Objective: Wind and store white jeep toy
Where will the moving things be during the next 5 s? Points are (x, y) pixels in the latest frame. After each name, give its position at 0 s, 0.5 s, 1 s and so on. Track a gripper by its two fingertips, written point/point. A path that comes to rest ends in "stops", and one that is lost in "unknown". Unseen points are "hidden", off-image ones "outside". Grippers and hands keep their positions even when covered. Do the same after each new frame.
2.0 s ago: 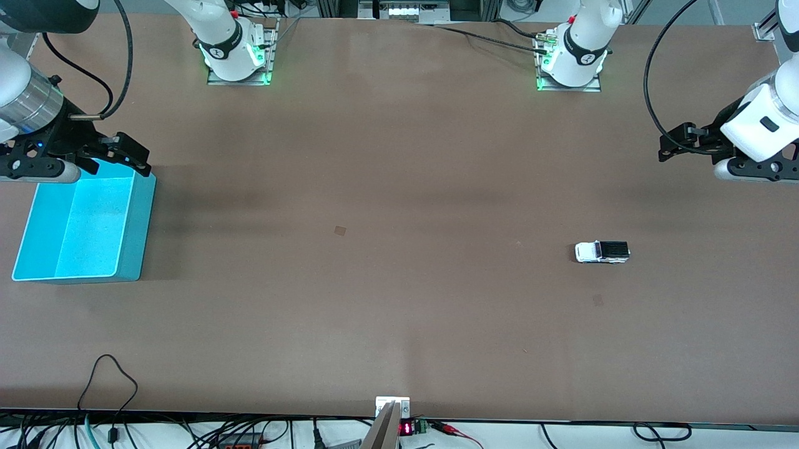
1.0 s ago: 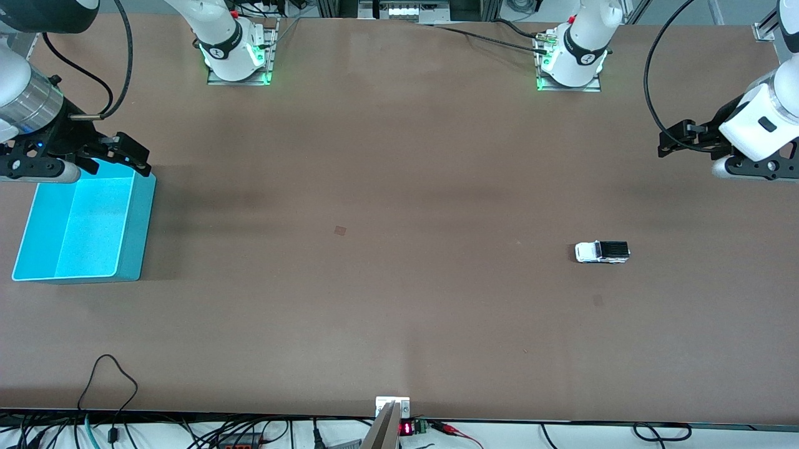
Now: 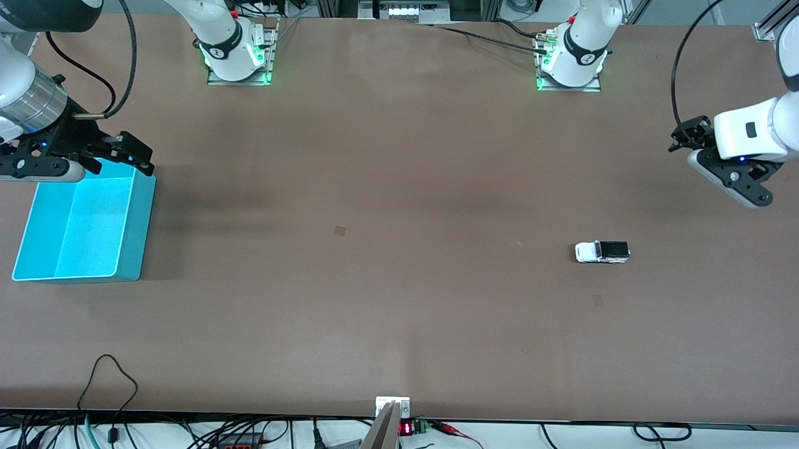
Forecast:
white jeep toy: (602, 252) (602, 252) (602, 252) (602, 252) (602, 252) (601, 251) (602, 249) (605, 249) (643, 251) (664, 251) (662, 250)
robot's left gripper: (673, 149)/(711, 178) (665, 172)/(689, 207) (644, 203)/(656, 240) (622, 227)/(625, 260) (611, 231)/(614, 263) (606, 241)/(607, 259) (606, 242)/(606, 259) (610, 242)/(611, 259) (651, 242)/(653, 259) (671, 241)/(675, 258) (676, 241)/(679, 258)

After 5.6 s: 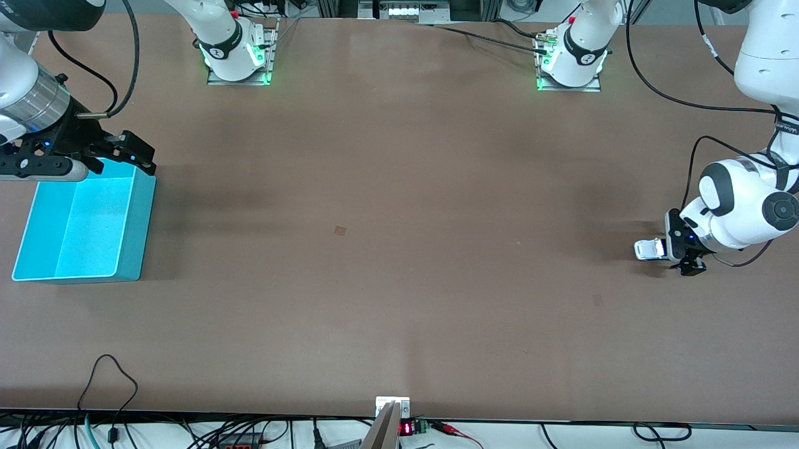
white jeep toy: (660, 249) (622, 251) (561, 252) (489, 253) (413, 254) (336, 254) (276, 254) (245, 254) stops
robot's left gripper: (670, 235)/(674, 266) (670, 225)/(674, 258) (667, 215)/(677, 250) (666, 207)/(689, 240) (674, 207)/(711, 234) (672, 171)/(722, 182) (670, 167)/(720, 172) (672, 160)/(721, 166) stops
robot's right gripper: (104, 171)/(152, 171) (105, 171)/(152, 171) (105, 171)/(152, 171) (105, 171)/(152, 171) (105, 171)/(152, 171) (105, 170)/(152, 171) (105, 170)/(152, 171) (105, 170)/(152, 171) (125, 177)/(169, 176) (174, 215)/(209, 193) (219, 259)/(234, 225)

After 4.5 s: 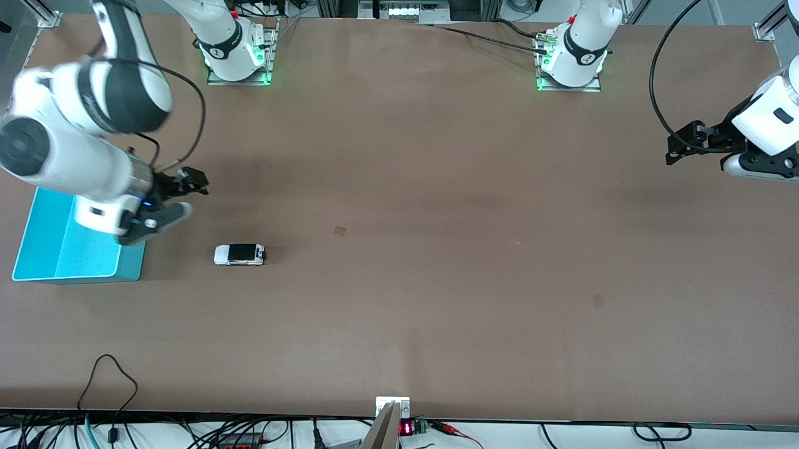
white jeep toy: (240, 254) (240, 254) (240, 254) (240, 254) (240, 254) (230, 258) (198, 255) (138, 238) (101, 217) (92, 204) (107, 200)
robot's right gripper: (169, 212)/(205, 191) (216, 257)/(232, 223) (233, 274)/(241, 240) (239, 275)/(245, 242) (241, 272)/(247, 240) (238, 270)/(240, 252) (194, 269)/(203, 251) (125, 244)/(143, 232) (85, 226)/(105, 222) (83, 209)/(102, 207) (97, 205)/(115, 203)

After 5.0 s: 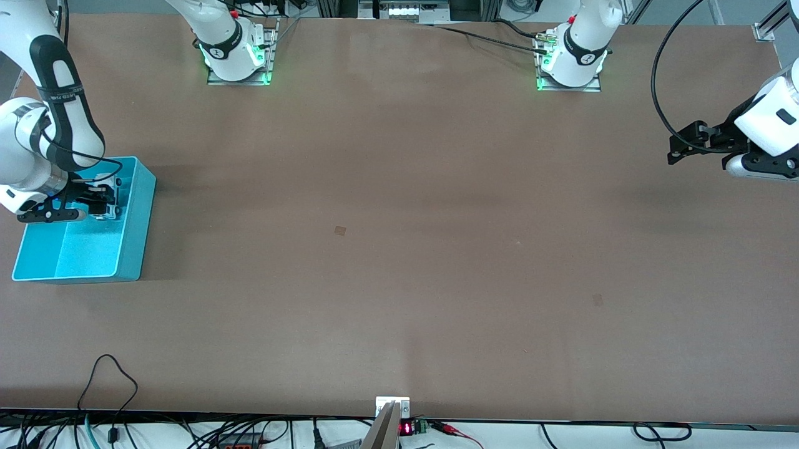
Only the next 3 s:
robot's right gripper: (97, 205)/(115, 203) (91, 208)/(117, 206) (63, 213)/(100, 208) (53, 217)/(93, 209) (49, 206)/(92, 202) (76, 184)/(120, 184) (88, 163)/(135, 163)

